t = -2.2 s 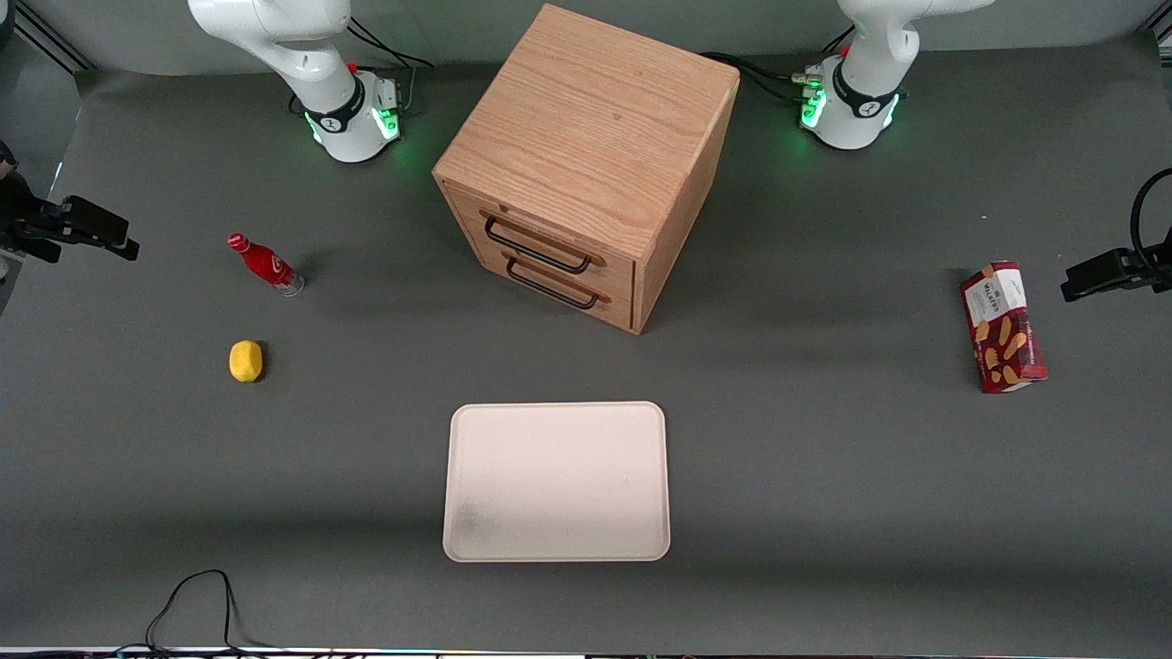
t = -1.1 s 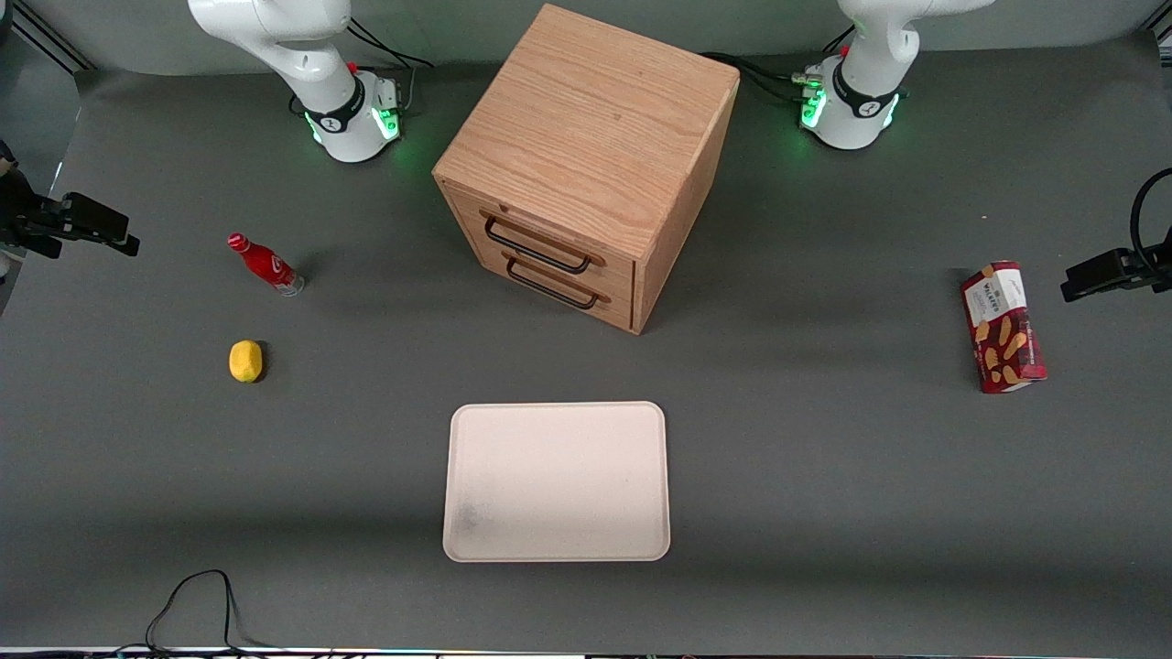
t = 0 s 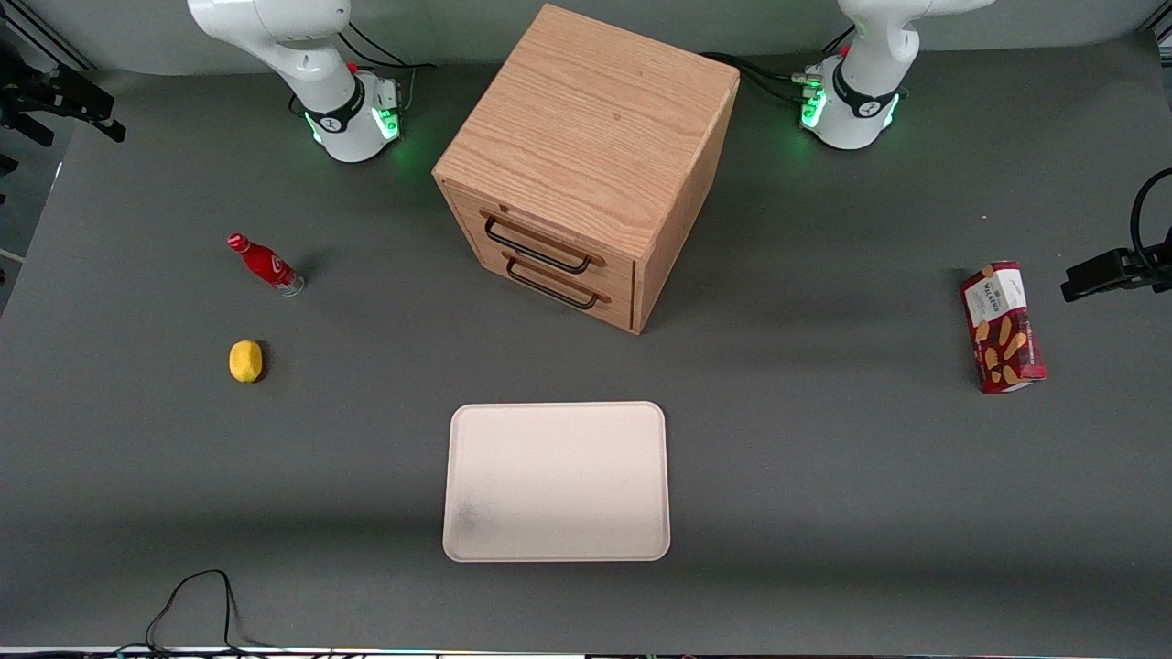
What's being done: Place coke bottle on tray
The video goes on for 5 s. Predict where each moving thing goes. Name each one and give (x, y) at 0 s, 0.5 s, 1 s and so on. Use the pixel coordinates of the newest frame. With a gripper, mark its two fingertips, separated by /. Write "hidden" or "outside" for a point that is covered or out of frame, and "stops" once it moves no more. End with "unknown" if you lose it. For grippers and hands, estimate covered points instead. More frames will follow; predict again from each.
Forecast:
red coke bottle: (267, 265) (267, 265) (267, 265) (267, 265) (267, 265) (267, 265) (267, 265) (253, 263) (190, 243) (148, 236) (169, 271)
gripper: (55, 143)/(121, 138) (80, 166)/(144, 160) (145, 219)/(201, 212) (188, 244)/(237, 239) (214, 251)/(261, 247) (221, 254)/(266, 250) (239, 256)/(257, 255) (232, 253)/(249, 252) (150, 237)/(171, 234) (74, 194)/(99, 191) (103, 257)/(129, 251)

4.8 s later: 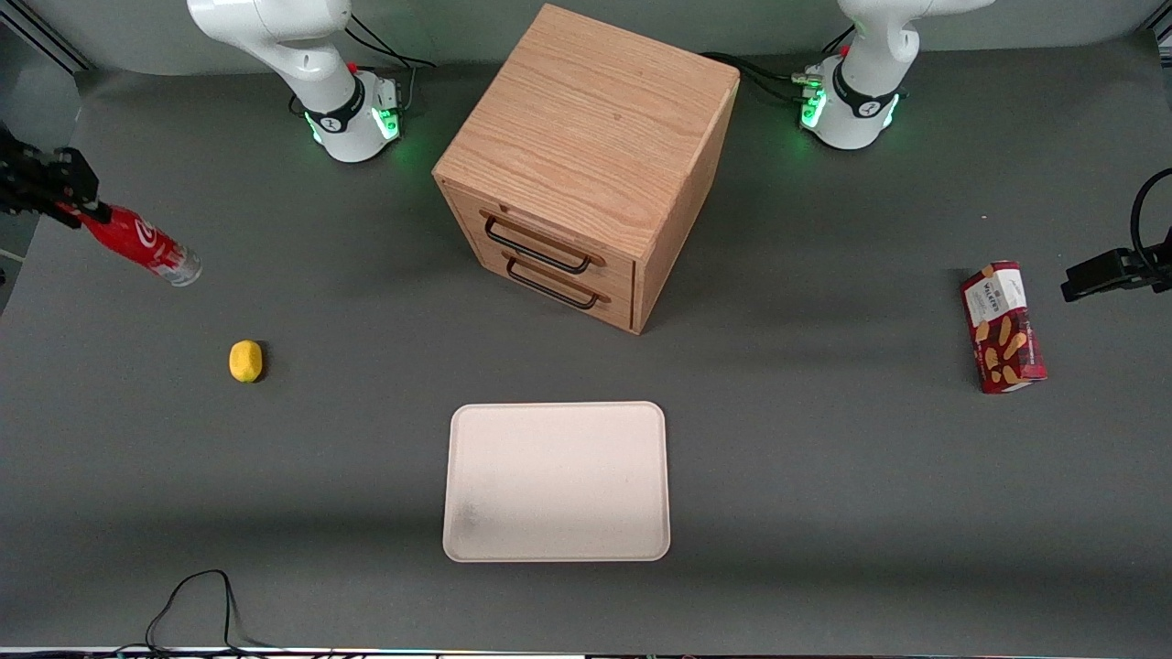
red coke bottle: (137, 240) (242, 343) (363, 396) (409, 439) (450, 480) (468, 502) (472, 509) stops
gripper: (86, 227)/(111, 223) (196, 333)/(222, 324) (335, 391)/(360, 385) (391, 434)/(416, 429) (426, 475)/(448, 470) (447, 496)/(467, 492) (449, 498)/(470, 494) (447, 502)/(472, 496) (428, 505)/(485, 493) (380, 471)/(442, 466) (221, 331)/(291, 327)

